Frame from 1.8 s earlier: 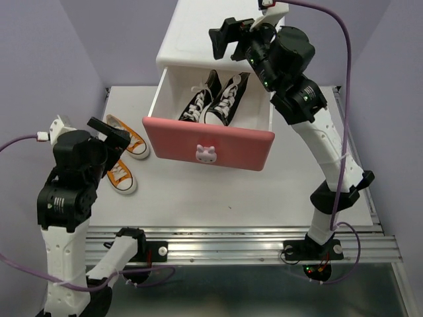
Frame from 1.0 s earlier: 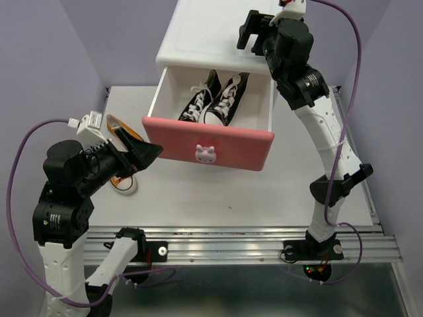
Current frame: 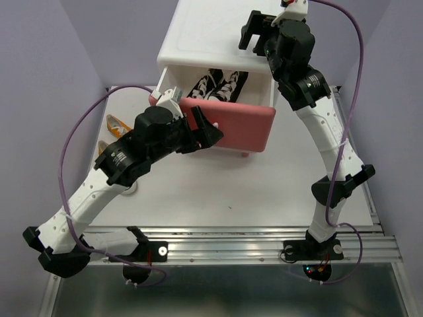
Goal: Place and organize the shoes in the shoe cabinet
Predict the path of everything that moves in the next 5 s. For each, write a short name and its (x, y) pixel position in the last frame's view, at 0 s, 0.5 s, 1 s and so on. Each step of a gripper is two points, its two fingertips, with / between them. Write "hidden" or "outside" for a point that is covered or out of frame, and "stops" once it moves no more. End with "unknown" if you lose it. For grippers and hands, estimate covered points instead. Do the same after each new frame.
dark pink drawer: (213, 110) (217, 97) (221, 86) stops
light pink drawer: (217, 134) (218, 133) (220, 128) (221, 125) (221, 125) (222, 124) (221, 127) (218, 137) (216, 143) stops
black sneaker: (204, 89) (206, 71) hidden hidden hidden hidden hidden hidden hidden hidden hidden
black sneaker: (227, 89) (229, 73) hidden hidden hidden hidden hidden hidden hidden hidden hidden
robot's left gripper: (199, 138)/(222, 132) (208, 121)/(229, 108) (218, 111)/(237, 95) (208, 123)/(230, 113) (202, 137)/(224, 131) (210, 135)/(232, 132) (213, 134)/(228, 132) (204, 172)/(219, 169) (203, 213)/(204, 213) (183, 150)/(201, 131) (121, 117)/(136, 96)
robot's right gripper: (241, 29)/(270, 32) (242, 30)/(271, 33) (242, 31)/(271, 32) (245, 25)/(274, 27) (244, 25)/(273, 26) (245, 25)/(273, 26) (245, 25)/(273, 26) (243, 27)/(272, 28) (244, 27)/(272, 27) (245, 26)/(274, 26) (243, 17)/(272, 17)

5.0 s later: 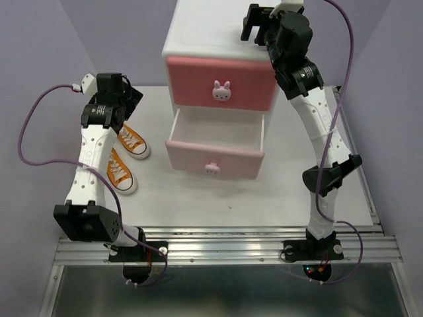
orange sneaker: (128, 137) (128, 137) (127, 125) (126, 105) (132, 83) (176, 104) (206, 124) (214, 131) (213, 134) (213, 136) (222, 138)
robot's left gripper: (121, 117)/(136, 96) (111, 127)/(125, 110) (119, 137)/(131, 125) (123, 132)/(124, 131) (121, 79)/(122, 77) (188, 99)/(189, 97) (202, 127)/(203, 125) (210, 135)/(211, 133) (207, 137)/(209, 136) (211, 133)/(213, 132) (219, 138)/(222, 138)
robot's right gripper: (243, 17)/(272, 17) outside (327, 29)/(360, 41) (319, 46)/(351, 56) (317, 52)/(348, 61) (318, 49)/(350, 59) (316, 51)/(349, 58) (308, 59)/(340, 63) (305, 61)/(338, 64) stops

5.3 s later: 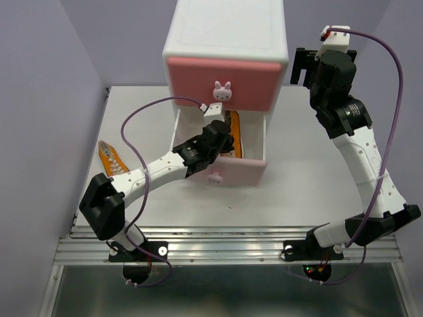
orange sneaker: (231, 138) (245, 139) stops
orange sneaker: (116, 168) (116, 168) (116, 168) (116, 168) (116, 168) (116, 168) (116, 168) (116, 168) (127, 132) (178, 119) (201, 118)
robot's left gripper: (229, 138)/(231, 138) (241, 138)/(244, 138) (232, 139)/(250, 134) (212, 125)/(236, 115) (142, 140)/(158, 119) (109, 169)/(122, 149) (111, 172)/(123, 158) (116, 162)/(116, 162) (113, 119)/(113, 118) (179, 109)/(179, 107) (201, 115)/(202, 113)
robot's right gripper: (303, 63)/(335, 66) (306, 64)/(338, 67) (308, 65)/(340, 68) (309, 67)/(341, 70) (307, 65)/(338, 70) (298, 65)/(328, 70) (298, 63)/(329, 66) (298, 64)/(329, 67) (299, 64)/(329, 68) (303, 61)/(334, 66) (312, 62)/(344, 67)

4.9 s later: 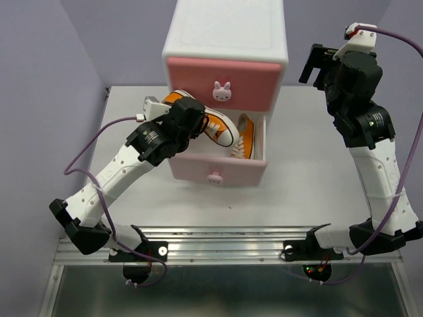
dark pink drawer: (222, 83) (222, 83) (222, 83) (223, 83) (224, 83) (229, 81) (233, 81) stops
light pink drawer: (217, 147) (217, 147) (218, 147) (218, 147) (219, 147) (224, 146) (229, 145) (229, 145) (229, 145) (229, 144) (229, 137)
orange sneaker: (243, 139) (243, 139) (243, 139) (243, 139) (243, 139) (247, 138) (251, 137) (251, 137) (251, 137) (251, 136) (250, 126)
orange sneaker: (200, 118) (210, 127) (219, 138) (218, 137) (218, 137) (219, 136) (226, 137) (227, 137) (227, 137) (228, 136) (228, 126)
robot's left gripper: (200, 114)/(201, 113) (208, 121)/(209, 119) (218, 141)/(219, 139) (213, 135)/(215, 134) (217, 138)/(219, 138) (220, 137)/(223, 137) (215, 137)/(229, 136) (199, 115)/(222, 104) (226, 190)/(253, 191) (211, 196)/(236, 193) (217, 164)/(241, 160)
robot's right gripper: (312, 61)/(344, 66) (311, 63)/(344, 67) (305, 68)/(337, 69) (303, 69)/(335, 69) (300, 74)/(332, 74) (301, 74)/(333, 74) (301, 72)/(333, 72) (298, 7)/(334, 5) (249, 31)/(275, 26) (250, 34)/(277, 30) (250, 38)/(277, 32)

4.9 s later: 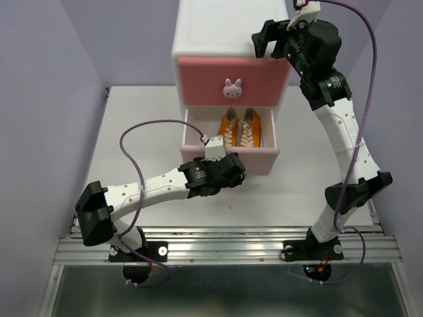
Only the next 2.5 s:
light pink drawer: (229, 141) (229, 128) (229, 127) stops
orange sneaker: (251, 131) (249, 114) hidden hidden hidden hidden
orange sneaker: (228, 131) (227, 114) hidden hidden hidden hidden
robot's left gripper: (210, 176)/(235, 173) (213, 144)/(235, 137) (212, 134)/(234, 126) (158, 112)/(179, 95) (139, 130)/(159, 112) (131, 137)/(150, 119)
robot's right gripper: (251, 37)/(278, 31) (249, 39)/(277, 32) (248, 36)/(276, 29) (263, 27)/(292, 32) (343, 30)/(368, 48) (327, 70)/(352, 85)

